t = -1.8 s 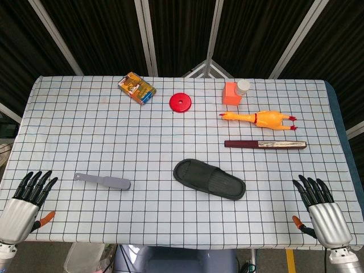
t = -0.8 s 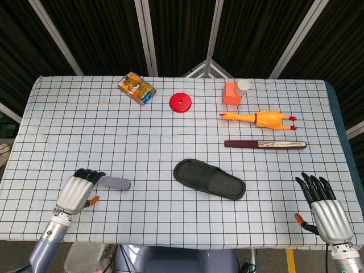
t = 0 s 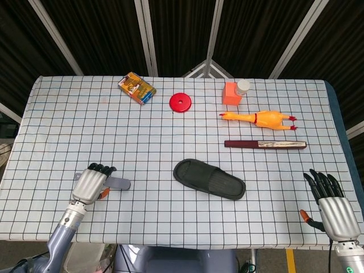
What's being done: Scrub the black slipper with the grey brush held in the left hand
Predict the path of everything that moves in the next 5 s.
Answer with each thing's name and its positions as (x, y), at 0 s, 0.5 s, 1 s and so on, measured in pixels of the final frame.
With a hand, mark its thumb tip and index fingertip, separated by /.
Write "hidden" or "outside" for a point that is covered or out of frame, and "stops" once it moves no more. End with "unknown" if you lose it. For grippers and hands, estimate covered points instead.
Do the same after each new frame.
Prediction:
grey brush: (104, 181) (103, 182) (103, 185) (103, 186) (104, 182) (110, 179) (127, 177) (150, 174) (165, 178) (170, 181) (174, 180)
left robot hand: (109, 189)/(115, 169) (111, 190)/(118, 171) (114, 191)/(120, 175) (114, 192)/(118, 177) (114, 186)/(115, 173) (120, 181)/(120, 167) (138, 179)/(137, 163) (160, 176)/(159, 160) (178, 180)/(177, 163) (184, 182)/(182, 166) (188, 182)/(187, 166)
right robot hand: (301, 210)/(304, 173) (301, 211)/(304, 174) (301, 212)/(303, 174) (300, 212)/(302, 175) (298, 212)/(300, 176) (288, 211)/(286, 176) (265, 211)/(255, 181) (245, 209)/(231, 185) (227, 213)/(210, 192) (214, 214)/(197, 194) (211, 210)/(195, 191)

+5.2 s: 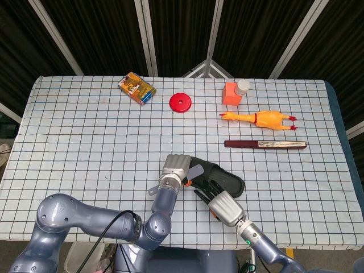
grey brush: (177, 180) (182, 176) (185, 175) (167, 184) (181, 176) (181, 180) (165, 188) (162, 184) (125, 181) (106, 187) (106, 197)
black slipper: (209, 177) (209, 178) (209, 178) (210, 178) (210, 178) (213, 179) (214, 179) (224, 171) stops
left robot hand: (191, 182)/(189, 166) (196, 177)/(195, 162) (198, 176)/(198, 161) (183, 182)/(183, 168) (195, 176)/(195, 162) (193, 180)/(192, 165) (180, 185)/(181, 170) (176, 188)/(175, 170) (137, 191)/(137, 175) (116, 197)/(120, 181) (113, 203)/(122, 183)
right robot hand: (211, 209)/(195, 191) (212, 212)/(195, 194) (213, 213)/(196, 195) (214, 213)/(197, 195) (214, 213)/(197, 195) (217, 213)/(200, 195) (217, 213)/(200, 194) (225, 207)/(210, 186) (263, 188)/(252, 164) (276, 188)/(268, 163) (279, 188)/(271, 162)

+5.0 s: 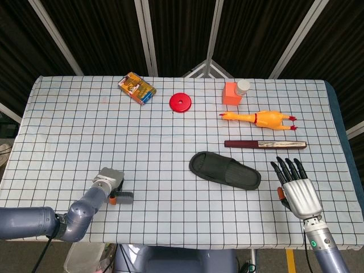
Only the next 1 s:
left robot hand: (113, 203)/(122, 183) (113, 199)/(128, 169) (94, 197)/(107, 161)
right robot hand: (279, 188)/(271, 162) (288, 188)/(281, 161) (318, 207)/(325, 175)

